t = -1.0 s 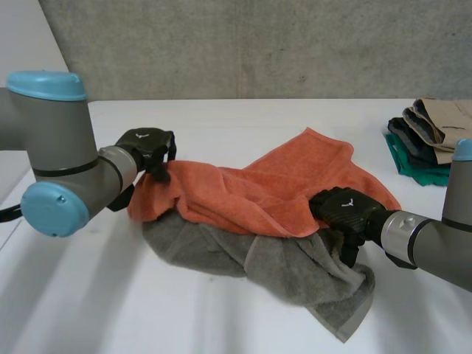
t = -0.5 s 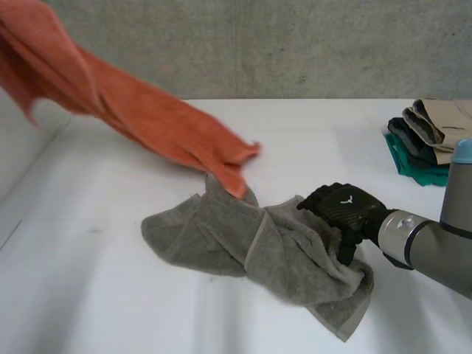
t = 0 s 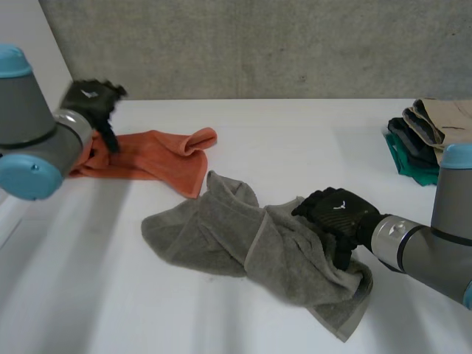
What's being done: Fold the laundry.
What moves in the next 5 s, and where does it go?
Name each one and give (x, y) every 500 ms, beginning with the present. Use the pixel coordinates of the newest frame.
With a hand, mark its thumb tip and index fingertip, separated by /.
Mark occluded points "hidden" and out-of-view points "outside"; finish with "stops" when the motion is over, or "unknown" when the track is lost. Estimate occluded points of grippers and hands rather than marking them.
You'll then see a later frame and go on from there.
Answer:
grey towel: (263, 249) (263, 249) (275, 235) (264, 219) (263, 218) (257, 210) (254, 101) (275, 189) (253, 169) (234, 167) (223, 211)
left robot hand: (115, 150)/(124, 94) (214, 255)/(251, 196) (221, 205)/(239, 177) (219, 235)/(242, 187) (174, 196)/(202, 143) (192, 179)/(202, 159) (159, 122)/(173, 92) (184, 177)/(181, 133) (150, 125)/(154, 91) (127, 104)/(137, 79) (143, 169)/(152, 146)
right robot hand: (340, 267)/(294, 214) (364, 302)/(319, 236) (342, 230)/(325, 192) (323, 215)/(309, 156) (306, 255)/(294, 196) (303, 191)/(298, 171) (317, 105)/(305, 79) (321, 197)/(310, 139) (353, 163)/(342, 126) (368, 152)/(356, 127) (333, 226)/(314, 177)

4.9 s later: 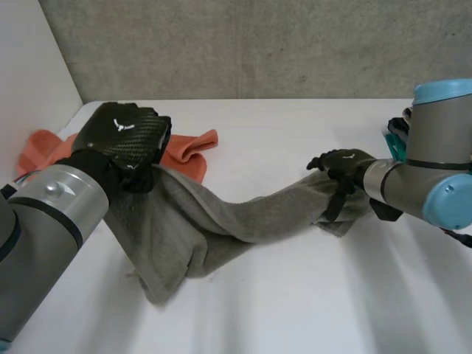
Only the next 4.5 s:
grey towel: (224, 222) (218, 168) (201, 177) (213, 194) (218, 204) (211, 206) (214, 183) (230, 71) (246, 110) (257, 208)
left robot hand: (146, 187)/(156, 164) (131, 97)/(135, 74) (109, 107)/(112, 87) (102, 130)/(106, 112) (105, 144)/(109, 128) (107, 147)/(112, 134) (108, 150)/(114, 136) outside (120, 192)/(132, 170) (106, 241)/(123, 219)
right robot hand: (329, 218)/(308, 167) (348, 259)/(338, 215) (338, 217)/(328, 194) (360, 167)/(346, 151) (365, 157)/(340, 124) (348, 181)/(318, 142) (337, 202)/(316, 187) outside (382, 190)/(375, 176) (417, 230)/(404, 216)

